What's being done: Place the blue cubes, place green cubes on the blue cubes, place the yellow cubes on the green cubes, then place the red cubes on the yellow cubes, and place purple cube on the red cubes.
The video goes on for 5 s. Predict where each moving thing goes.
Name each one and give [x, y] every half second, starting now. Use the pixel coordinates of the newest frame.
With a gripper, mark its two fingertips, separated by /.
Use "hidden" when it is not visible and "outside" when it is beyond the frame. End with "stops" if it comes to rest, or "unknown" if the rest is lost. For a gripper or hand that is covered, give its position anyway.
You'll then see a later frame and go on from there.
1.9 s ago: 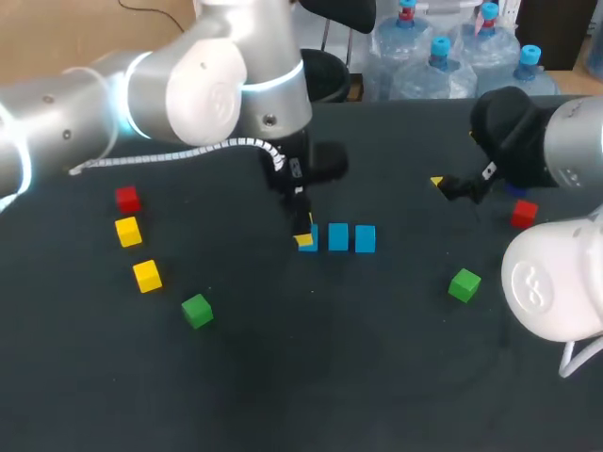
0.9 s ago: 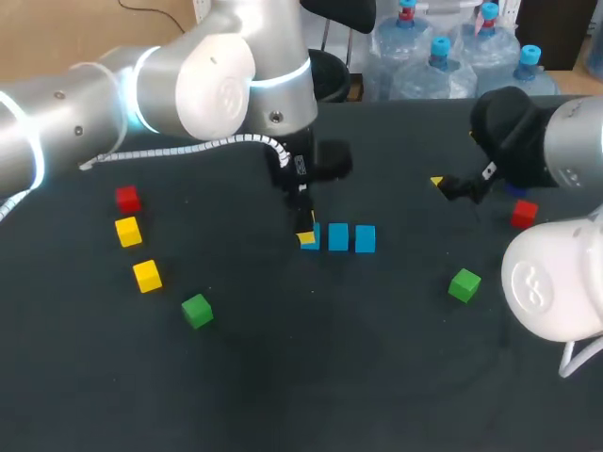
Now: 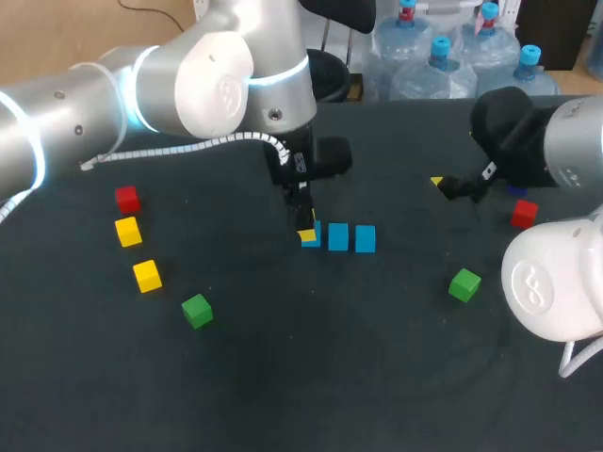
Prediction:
robot's left gripper: [310, 226]/[309, 237] [310, 225]/[309, 237] [310, 227]/[310, 238] [310, 229]/[309, 240] [310, 230]/[310, 241] [312, 231]/[312, 242] [311, 233]/[310, 244] [311, 232]/[311, 243] [312, 230]/[311, 248] [311, 216]/[310, 250] [303, 189]/[303, 222]

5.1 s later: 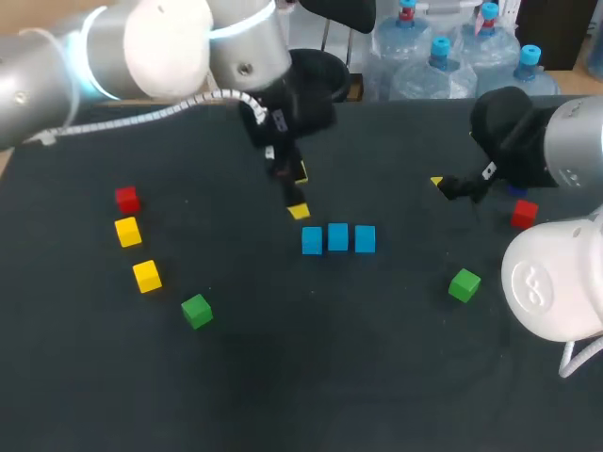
robot's left gripper: [301, 179]/[302, 213] [295, 213]/[297, 227] [289, 251]/[289, 251] [298, 261]/[298, 261] [306, 254]/[306, 254] [307, 253]/[307, 253] [308, 250]/[308, 250] [292, 245]/[293, 251] [274, 216]/[278, 234] [269, 202]/[278, 244] [271, 206]/[279, 240]

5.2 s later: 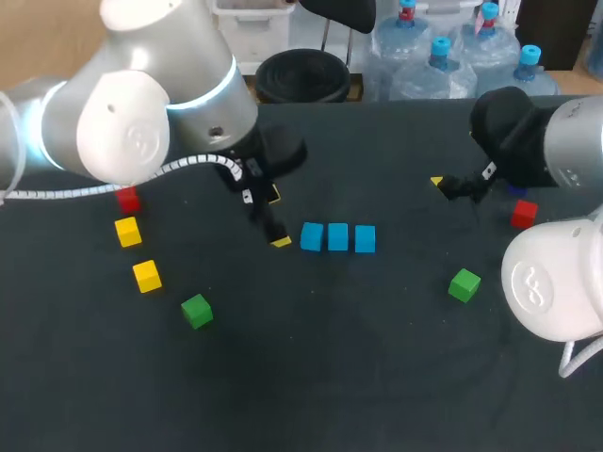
robot's left gripper: [273, 201]/[282, 241] [291, 213]/[292, 255] [302, 210]/[301, 252] [302, 221]/[302, 243] [302, 226]/[302, 240] [299, 230]/[300, 243] [300, 230]/[303, 242] [300, 231]/[302, 243] [292, 216]/[301, 254] [289, 225]/[299, 244] [292, 222]/[311, 252]

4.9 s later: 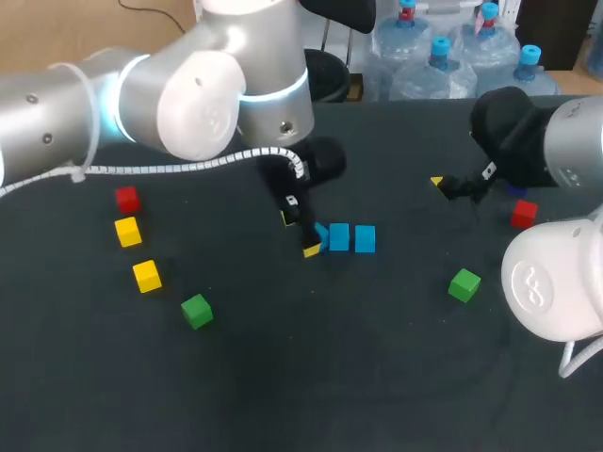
blue cube: [317, 238] [316, 237] [314, 236] [311, 236] [311, 238] [313, 240] [316, 240] [318, 239] [317, 235] [314, 231] [301, 228]
robot's left gripper: [292, 223]/[310, 251] [302, 228]/[313, 245] [304, 231]/[311, 242] [300, 230]/[305, 242] [303, 230]/[305, 243] [305, 233]/[305, 246] [309, 233]/[307, 247] [313, 230]/[310, 244] [309, 226]/[306, 239] [308, 223]/[305, 236] [300, 208]/[298, 221]

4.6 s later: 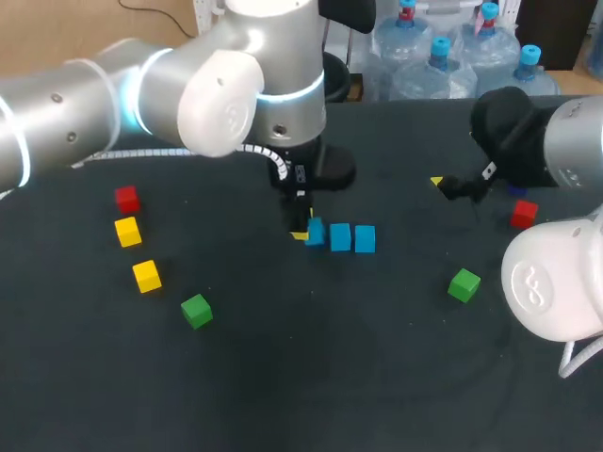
blue cube: [314, 231] [297, 227] [288, 220] [282, 213] stops
robot's left gripper: [307, 222]/[304, 235] [296, 207]/[294, 220] [289, 189]/[283, 224] [286, 189]/[283, 225] [286, 189]/[282, 225] [283, 189]/[271, 226] [278, 176]/[252, 221] [286, 187]/[261, 231] [305, 181]/[273, 216] [295, 189]/[268, 220] [290, 199]/[274, 216]

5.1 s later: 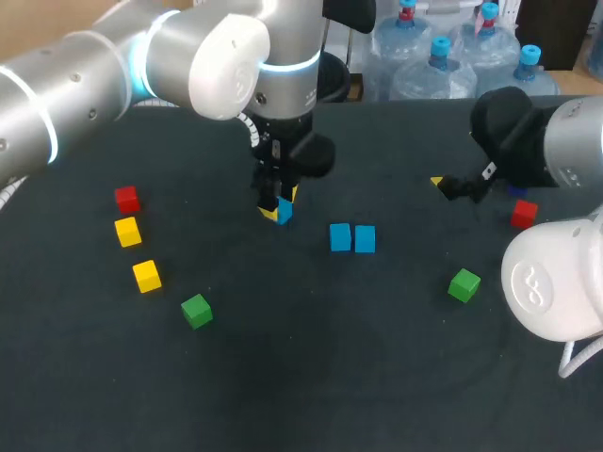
blue cube: [279, 210] [276, 218] [286, 222] [297, 226] [303, 233] [308, 239] [314, 241] stops
robot's left gripper: [289, 199]/[274, 216] [283, 209]/[274, 219] [298, 208]/[292, 219] [301, 214]/[299, 225] [304, 222]/[305, 233] [312, 228]/[312, 240] [317, 231]/[317, 243] [318, 227]/[318, 239] stops

